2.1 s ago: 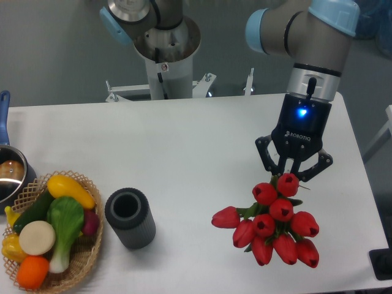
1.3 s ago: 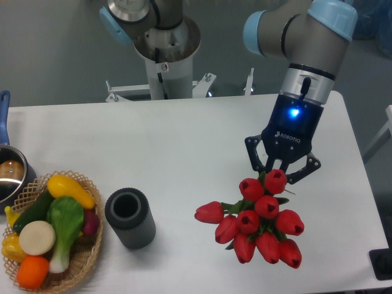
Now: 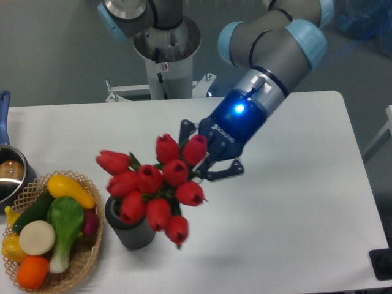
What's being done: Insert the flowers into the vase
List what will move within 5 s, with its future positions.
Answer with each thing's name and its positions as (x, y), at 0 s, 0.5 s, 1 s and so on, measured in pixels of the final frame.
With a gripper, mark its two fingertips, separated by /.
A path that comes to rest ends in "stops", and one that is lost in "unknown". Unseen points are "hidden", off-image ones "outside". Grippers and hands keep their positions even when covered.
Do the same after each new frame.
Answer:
red tulip bouquet: (156, 185) (109, 155) (83, 149) (86, 140) (89, 137) (90, 142) (92, 149) (94, 156) (96, 164) (100, 173) (103, 180)
gripper: (180, 190)/(172, 183) (131, 175)/(125, 167) (107, 173)/(102, 165) (107, 167)/(102, 159) (106, 168)/(102, 160) (108, 171)/(103, 163) (107, 176)/(103, 168) (108, 180)/(104, 173) (109, 184)/(105, 176) (112, 193)/(108, 185) (116, 200)/(112, 193)

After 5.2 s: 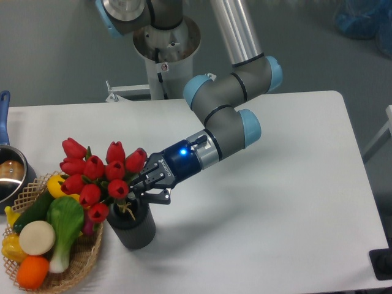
red tulip bouquet: (104, 183) (101, 184) (96, 184) (98, 186) (103, 186) (101, 190) (98, 194) (99, 196) (105, 195) (110, 195) (110, 195)
gripper: (116, 200)/(112, 193) (110, 202)/(107, 194) (109, 201)/(105, 194) (110, 204)/(106, 196) (114, 205)/(110, 197) (120, 206)/(115, 196) (122, 207)/(115, 194) (125, 208)/(116, 192) (130, 211)/(118, 188) (139, 211)/(124, 185) (158, 209)/(137, 179)

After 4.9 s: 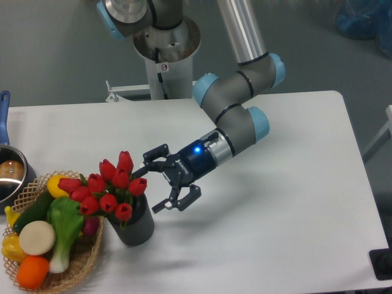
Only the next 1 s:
gripper: (152, 209)/(132, 179) (195, 200)/(172, 175) (244, 162)/(215, 144)

